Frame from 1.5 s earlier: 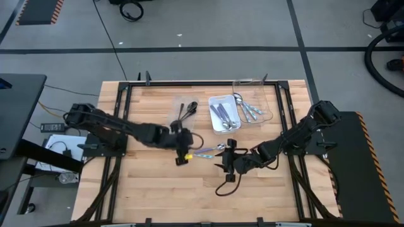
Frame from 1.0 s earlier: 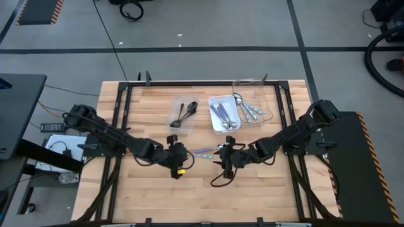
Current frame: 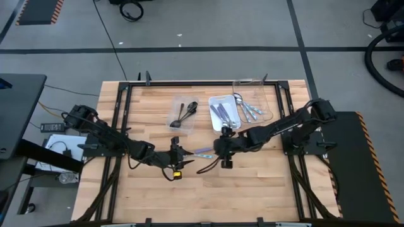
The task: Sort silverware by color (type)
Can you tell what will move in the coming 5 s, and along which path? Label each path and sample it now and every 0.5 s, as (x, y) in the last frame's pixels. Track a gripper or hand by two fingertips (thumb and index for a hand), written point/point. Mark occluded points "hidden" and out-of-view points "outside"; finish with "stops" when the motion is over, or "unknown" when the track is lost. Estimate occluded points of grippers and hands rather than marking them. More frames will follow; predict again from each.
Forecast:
purple-handled spoon: (210, 149) (210, 149) (210, 149) (210, 149) (210, 150) (209, 149) (205, 139) (204, 124) (211, 110) (217, 107) (221, 112)
robot's left gripper: (194, 154)/(194, 160) (194, 157)/(195, 163) (193, 167)/(193, 173) (189, 187)/(188, 194) (188, 192)/(185, 199) (187, 193)/(185, 200) (187, 190)/(185, 197) (186, 176)/(186, 182) (185, 165)/(186, 171) (186, 159)/(187, 165) (186, 155)/(188, 160)
robot's right gripper: (215, 154)/(216, 146) (210, 155)/(209, 148) (212, 151)/(210, 144) (211, 155)/(208, 148) (210, 155)/(209, 151) (210, 153)/(210, 151) (203, 145)/(203, 143) (202, 126)/(202, 125) (206, 109)/(206, 108) (219, 104)/(220, 102) (220, 113)/(221, 112)

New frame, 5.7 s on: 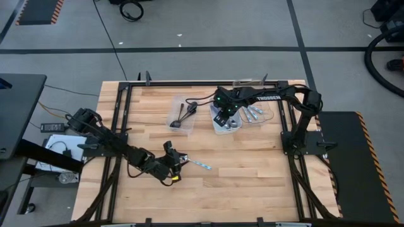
robot's left gripper: (187, 155)/(189, 161) (190, 160)/(192, 168) (190, 162)/(190, 170) (188, 164)/(188, 172) (187, 163)/(186, 172) (192, 159)/(191, 167) (192, 156)/(191, 165) (189, 157)/(189, 165) (189, 158)/(188, 166) (191, 156)/(189, 164) (189, 157)/(187, 162)
robot's right gripper: (220, 119)/(222, 116) (216, 121)/(218, 117) (208, 121)/(210, 117) (206, 140)/(206, 135) (208, 156)/(208, 150) (211, 167)/(212, 161) (212, 171)/(213, 165) (213, 171)/(213, 165) (220, 170)/(220, 164) stops

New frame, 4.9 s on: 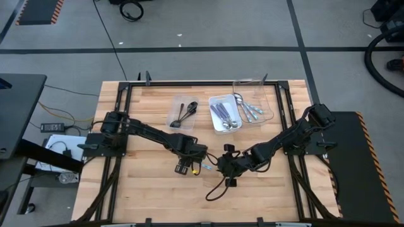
spoon with light blue patterned handle: (194, 161) (195, 159) (196, 154) (197, 150) (199, 146) (201, 143) (206, 140) (210, 139) (214, 138) (215, 136) (216, 133)
robot's left gripper: (190, 156)/(188, 162) (188, 160)/(188, 161) (188, 156)/(188, 157) (190, 152)/(190, 152) (191, 147)/(191, 147) (197, 141)/(197, 141) (203, 138)/(203, 138) (208, 137)/(208, 137) (209, 136)/(209, 137) (211, 138)/(211, 142) (213, 155)/(213, 161)
robot's right gripper: (217, 170)/(217, 165) (217, 170)/(217, 164) (212, 162)/(212, 156) (213, 157)/(213, 151) (226, 151)/(226, 145) (217, 149)/(219, 140) (216, 147)/(217, 138) (218, 145)/(219, 137) (219, 140)/(219, 139) (220, 139)/(220, 139) (223, 137)/(223, 136)

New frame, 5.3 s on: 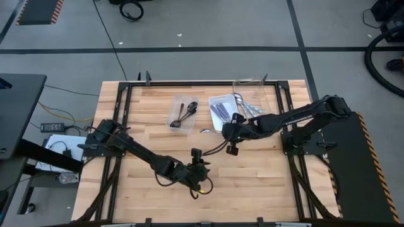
spoon with light blue patterned handle: (217, 132) (224, 122) (236, 112) (245, 105) (252, 101) (255, 105) (254, 108) stops
robot's left gripper: (210, 162)/(210, 168) (210, 165)/(210, 171) (211, 163)/(211, 170) (211, 162)/(211, 169) (210, 164)/(210, 170) (209, 167)/(210, 173) (203, 166)/(204, 172) (203, 156)/(204, 162) (195, 141)/(196, 147) (182, 131)/(184, 137) (171, 129)/(172, 134)
robot's right gripper: (223, 136)/(223, 135) (228, 129)/(228, 128) (240, 121)/(241, 121) (251, 109)/(252, 109) (257, 103)/(258, 103) (257, 101)/(257, 101) (254, 107)/(255, 106) (247, 113)/(252, 109) (238, 113)/(243, 108) (234, 123)/(236, 117) (241, 131)/(240, 124)

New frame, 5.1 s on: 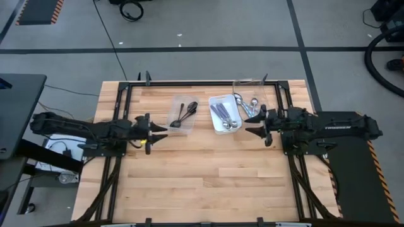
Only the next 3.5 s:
human hand: outside outside outside outside (0, 202)/(4, 202) (5, 194)/(10, 197) (6, 191)/(12, 196) (5, 191)/(12, 196)
robot's left gripper: (169, 129)/(169, 135) (162, 132)/(161, 138) (159, 134)/(158, 141) stops
robot's right gripper: (244, 129)/(243, 122) (258, 129)/(256, 121) stops

